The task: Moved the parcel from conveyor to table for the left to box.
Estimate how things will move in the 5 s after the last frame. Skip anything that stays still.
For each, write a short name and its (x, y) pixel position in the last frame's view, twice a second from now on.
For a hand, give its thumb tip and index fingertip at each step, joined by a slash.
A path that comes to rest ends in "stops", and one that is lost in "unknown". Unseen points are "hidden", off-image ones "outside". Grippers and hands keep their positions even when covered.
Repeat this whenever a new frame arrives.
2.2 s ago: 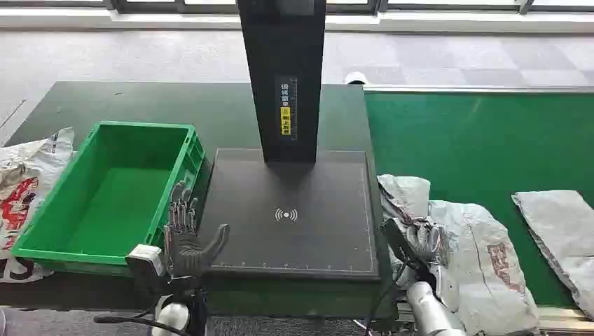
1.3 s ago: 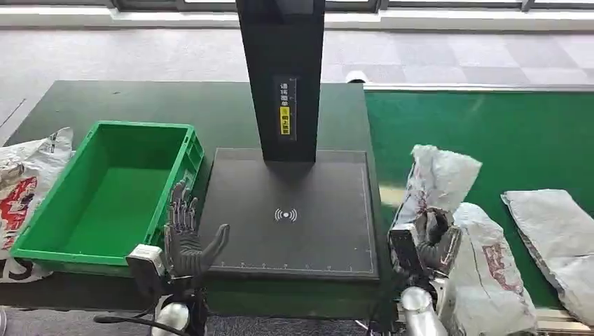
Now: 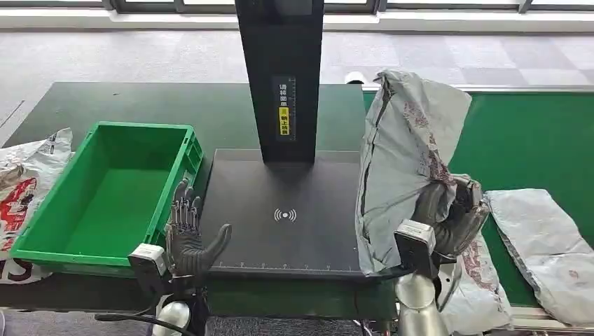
crumpled grey mailer parcel: (409, 169) (358, 190) (297, 215) (295, 222) (294, 226) (293, 227) (293, 228) (298, 230) (305, 233) (311, 238) (313, 240)
white mailer parcel with red print: (452, 268) (444, 268) (436, 267) (434, 267) stops
flat white mailer parcel: (543, 252) (538, 253) (533, 253) (527, 253) (522, 253) (516, 253) (511, 253) (505, 253) (502, 253) stops
left robot hand: (228, 226)/(184, 182) (229, 222)/(186, 178) (230, 217)/(188, 173) (230, 217)/(188, 173) (229, 216)/(186, 173) (229, 216)/(186, 173) (232, 216)/(189, 173) (282, 211)/(246, 166) (321, 221)/(302, 180) (342, 238)/(339, 205) (346, 242)/(342, 212)
right robot hand: (437, 184)/(459, 180) (378, 191)/(397, 184) (307, 200)/(320, 188) (305, 206)/(316, 193) (297, 213)/(316, 175) (285, 222)/(321, 163) (299, 204)/(357, 141) (342, 189)/(438, 120) (363, 184)/(477, 111) stops

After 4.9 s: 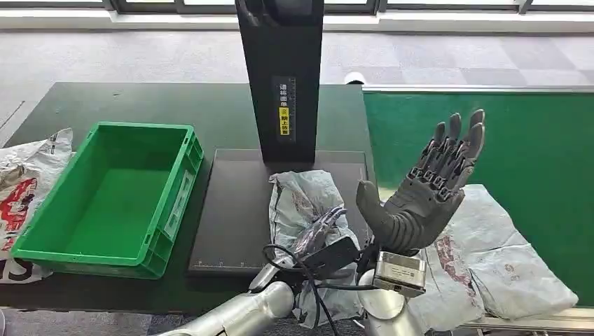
crumpled grey mailer parcel: (313, 240) (312, 239) (309, 238) (295, 224) (224, 159) (117, 113) (77, 132) (58, 178) (51, 195) stops
left robot hand: (346, 241)/(343, 210) (344, 245)/(336, 220) (339, 248)/(327, 227) (327, 237)/(316, 214) (269, 174)/(253, 152) (171, 118)/(144, 101) (127, 128)/(98, 115) (97, 162)/(71, 153) (76, 180)/(46, 174) stops
right robot hand: (365, 184)/(481, 111) (366, 184)/(481, 111) (367, 184)/(482, 111) (367, 184)/(481, 112) (370, 188)/(483, 118) (379, 193)/(497, 124) (383, 195)/(503, 128) stops

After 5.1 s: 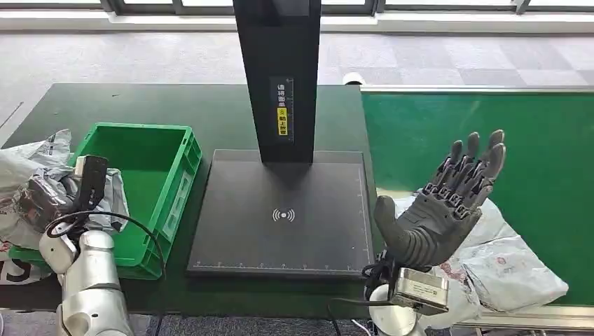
crumpled grey mailer parcel: (51, 195) (58, 196) (85, 193) (91, 197) stops
flat white mailer parcel: (492, 247) (489, 246) (490, 246) (490, 246) (490, 246) (489, 246) (488, 246) (488, 245) (484, 244) (480, 243) (476, 242)
left robot hand: (76, 180)/(46, 174) (71, 176)/(30, 170) (22, 167)/(0, 190) (9, 178)/(0, 202) (2, 187)/(0, 210) (0, 187)/(0, 213) (0, 184)/(0, 213) (3, 182)/(0, 211) stops
right robot hand: (383, 199)/(501, 131) (367, 192)/(482, 129) (357, 203)/(411, 167) (355, 206)/(408, 172) (357, 209)/(410, 174) (366, 208)/(421, 180) (382, 212)/(440, 191) (390, 228)/(445, 215) (394, 236)/(444, 223) (401, 240)/(435, 233) (404, 239)/(431, 234)

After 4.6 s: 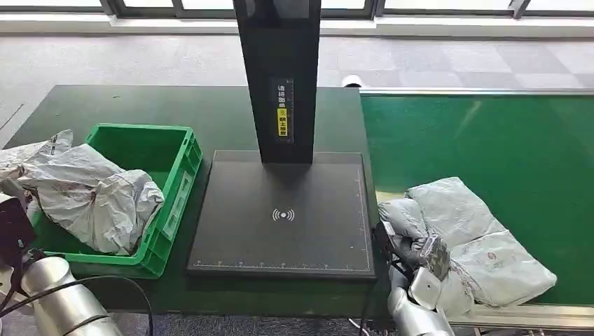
white mailer parcel with red print: (424, 258) (421, 258) (420, 258) (419, 258) (418, 259) (429, 228) (444, 190) (337, 204) (334, 209) (334, 209) (327, 208)
flat white mailer parcel: (480, 243) (475, 242) (470, 241) (465, 241) (464, 243) (457, 242) (449, 240) (443, 239) (439, 239) (435, 239) (431, 239)
left robot hand: (5, 182)/(0, 210) (5, 182)/(0, 210) (5, 182)/(0, 210) (5, 182)/(0, 210) (8, 180)/(0, 208) (14, 177)/(0, 205) (20, 174)/(0, 202) (49, 163)/(0, 198) (51, 162)/(0, 197) (52, 162)/(0, 195) (55, 160)/(0, 192)
right robot hand: (403, 240)/(432, 236) (405, 239)/(431, 233) (405, 237)/(429, 231) (405, 236)/(428, 230) (408, 240)/(432, 232) (427, 221)/(459, 210) (449, 195)/(492, 182) (343, 204)/(367, 179) (335, 207)/(358, 182) (334, 207)/(358, 182) (318, 208)/(345, 177)

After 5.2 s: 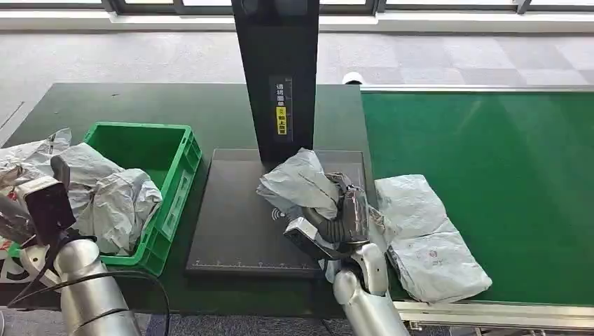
white mailer parcel with red print: (322, 208) (315, 213) (308, 218) (301, 224) (301, 224) (301, 224) (301, 224) (301, 224) (313, 233) (318, 237) (320, 239)
left robot hand: (57, 158)/(0, 189) (59, 156)/(0, 188) (62, 155)/(0, 187) (65, 153)/(0, 186) (151, 166)/(97, 161) (237, 179)/(195, 136) (255, 183)/(217, 132) (255, 183)/(217, 133) (301, 225)/(280, 172) (312, 234)/(295, 188) (311, 231)/(295, 195)
right robot hand: (307, 208)/(336, 174) (308, 205)/(334, 162) (308, 201)/(333, 149) (309, 198)/(331, 136) (367, 198)/(451, 131) (425, 198)/(570, 126) (438, 194)/(593, 125) (439, 193)/(593, 124) (420, 187)/(592, 122) (411, 185)/(581, 120) (405, 183)/(567, 118)

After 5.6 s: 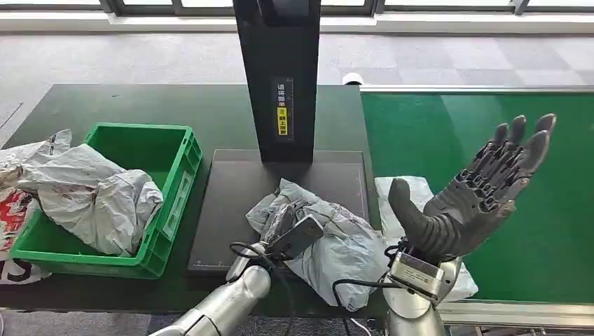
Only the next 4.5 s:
white mailer parcel with red print: (322, 241) (321, 245) (279, 215) (209, 163) (161, 150) (128, 164) (95, 178) (79, 184) (84, 177) (91, 170)
left robot hand: (311, 227)/(295, 203) (312, 228)/(298, 203) (268, 198)/(250, 175) (194, 148)/(168, 128) (143, 134)/(109, 118) (107, 145)/(65, 133) (72, 155)/(21, 147) (53, 162)/(1, 161) (43, 169)/(0, 176) (35, 175)/(0, 186)
right robot hand: (398, 182)/(551, 116) (398, 182)/(551, 116) (404, 182)/(557, 119) (413, 183)/(567, 125) (417, 184)/(571, 128) (417, 187)/(571, 130) (417, 189)/(571, 132) (416, 190)/(568, 133) (410, 189)/(554, 132) (405, 188)/(541, 132)

